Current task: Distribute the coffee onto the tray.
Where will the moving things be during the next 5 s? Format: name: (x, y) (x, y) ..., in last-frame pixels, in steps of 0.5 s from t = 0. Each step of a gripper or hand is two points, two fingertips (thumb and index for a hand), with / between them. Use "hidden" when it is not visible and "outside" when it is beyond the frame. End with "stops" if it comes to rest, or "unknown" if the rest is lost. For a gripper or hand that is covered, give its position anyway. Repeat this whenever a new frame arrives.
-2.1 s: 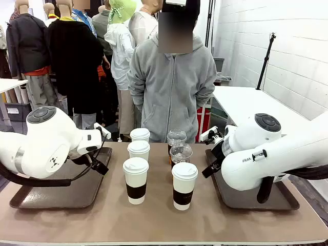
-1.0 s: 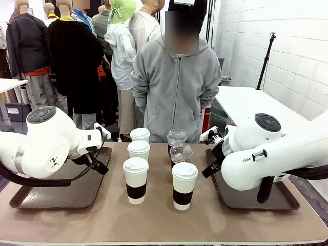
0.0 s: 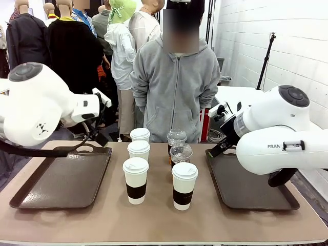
white lidded coffee cup with black sleeve: (140, 146) (140, 146) (140, 146) (140, 146) (140, 146) (140, 146) (140, 146) (140, 146) (141, 146) (130, 138) (99, 129)
left gripper: (106, 144)/(101, 140) (104, 141)/(99, 137) (99, 133)/(95, 130) (89, 126)/(85, 122) (86, 126)/(83, 122) stops
right gripper: (210, 155)/(213, 151) (210, 152)/(213, 148) (214, 142)/(216, 138) (223, 135)/(224, 132) (228, 137)/(229, 134) (228, 138)/(229, 135) (228, 138)/(229, 135) (228, 138)/(229, 135) (228, 138)/(229, 135) (228, 138)/(229, 135) (229, 138)/(232, 131)
hand on the left: outside outside outside outside outside (142, 129)/(138, 135) (139, 127)/(129, 137) (141, 128)/(125, 140) (150, 134)/(130, 142) (138, 127)/(121, 135) (106, 117)/(88, 126)

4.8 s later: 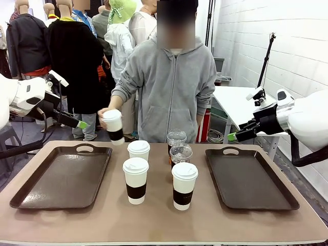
white lidded coffee cup with black sleeve: (114, 127) (76, 133) (59, 141) stops
right gripper: (228, 138)/(229, 135) (231, 137)/(238, 126) (230, 139)/(233, 127) (231, 138)/(234, 125) (229, 135)/(230, 123) (227, 132)/(226, 121) (226, 130)/(223, 119) (225, 131)/(222, 121) (224, 132)/(222, 122) (221, 134)/(219, 124) (210, 138)/(209, 128)
hand on the left: (121, 115)/(105, 127) (83, 120)/(64, 124) (68, 131)/(48, 125) (72, 130)/(61, 128) (97, 134)/(88, 135) (122, 137)/(115, 141) (142, 141)/(136, 146) (139, 141)/(134, 147) (136, 137)/(129, 143) (132, 127)/(122, 142) (148, 139)/(124, 157)

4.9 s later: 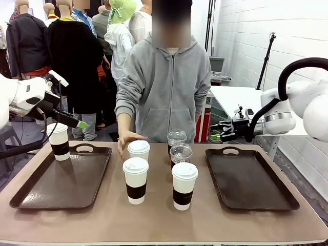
white lidded coffee cup with black sleeve: (139, 160) (141, 158) (136, 142) (97, 136) (70, 146) (56, 152) (49, 154) stops
right gripper: (211, 138)/(210, 128) (206, 140)/(205, 130) (206, 140)/(204, 130) (202, 145)/(200, 135) (195, 146)/(193, 136) (189, 147)/(187, 138) (187, 149)/(184, 140) (186, 151)/(183, 142) (184, 152)/(182, 143) (183, 153)/(181, 143) (181, 152)/(179, 143)
hand on the left: (147, 138)/(122, 157) (150, 143)/(132, 156) (144, 132)/(129, 143) (105, 127)/(85, 122) (79, 138)/(55, 128) (64, 146)/(40, 134) (56, 150)/(35, 136) (68, 152)/(49, 142) (118, 141)/(106, 139) (158, 130)/(155, 135) (156, 132)/(154, 137)

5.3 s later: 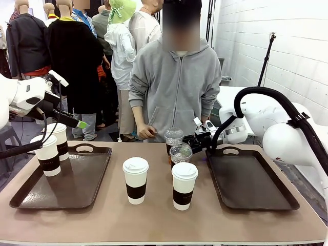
white lidded coffee cup with black sleeve: (136, 180) (136, 180) (136, 180) (136, 180) (136, 180) (136, 180) (136, 180) (136, 180) (136, 180) (137, 166) (139, 149)
clear plastic iced coffee cup: (174, 146) (175, 147) (175, 147) (175, 146) (178, 141) (182, 135) (191, 131) (208, 130) (212, 132) (217, 134) (223, 136)
right gripper: (180, 151)/(178, 142) (178, 153)/(176, 145) (178, 153)/(176, 145) (177, 153)/(175, 145) (180, 148)/(178, 140) (184, 143)/(182, 134) (193, 139)/(191, 130) (209, 139)/(207, 130) (214, 140)/(211, 132) (218, 143)/(216, 134) (224, 146)/(222, 137)
hand on the left: (156, 132)/(154, 137) (154, 132)/(151, 136) (147, 133)/(144, 137) (141, 135)/(137, 138) (137, 135)/(132, 139) (133, 136)/(127, 141) (134, 142)/(122, 151) (141, 158)/(115, 176) (149, 165)/(119, 183) (149, 154)/(126, 170) (147, 138)/(132, 153)

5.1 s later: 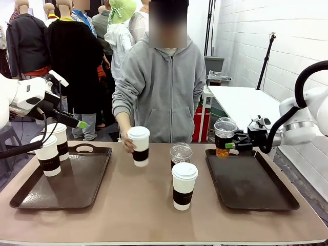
white lidded coffee cup with black sleeve: (139, 146) (104, 140) (77, 154) (63, 161) (48, 168) (38, 172) stops
clear plastic iced coffee cup: (224, 137) (231, 143) (232, 148) stops
right gripper: (225, 146)/(223, 137) (232, 152)/(229, 143) (233, 157)/(230, 148) (234, 158)/(232, 148) (235, 159)/(233, 148) (239, 160)/(238, 150) (246, 162)/(245, 153) (248, 164)/(246, 156) (247, 172)/(244, 163) (247, 179)/(242, 167) (246, 182)/(240, 169)
hand on the left: (147, 135)/(134, 149) (113, 132)/(92, 136) (91, 150)/(62, 139) (75, 157)/(49, 146) (58, 165)/(36, 152) (52, 170)/(37, 158) (108, 148)/(100, 149) (149, 134)/(145, 140) (147, 140)/(142, 143) (143, 142)/(137, 147) (142, 143)/(137, 148)

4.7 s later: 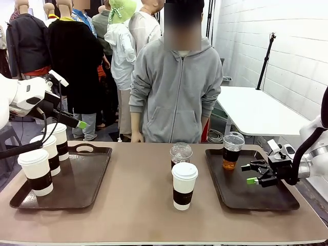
white lidded coffee cup with black sleeve: (184, 186) (184, 186) (184, 186) (184, 186) (184, 186) (184, 186) (184, 186) (184, 186) (184, 186) (184, 183) (185, 177)
right gripper: (247, 182)/(241, 169) (245, 182)/(240, 169) (244, 182)/(239, 168) (236, 177)/(231, 163) (230, 174)/(226, 161) (230, 174)/(225, 161) (225, 173)/(221, 159) (216, 171)/(212, 157) (211, 172)/(206, 158) (215, 175)/(210, 161) (224, 178)/(218, 165)
hand on the left: (142, 143)/(136, 148) (142, 143)/(137, 148) (136, 143)/(131, 148) stops
hand on the right: outside outside outside outside (191, 139)/(195, 145) (179, 122)/(185, 129) (171, 116)/(181, 123) (171, 133)/(190, 141) (170, 154)/(193, 167) (172, 161)/(194, 178) (177, 153)/(196, 171)

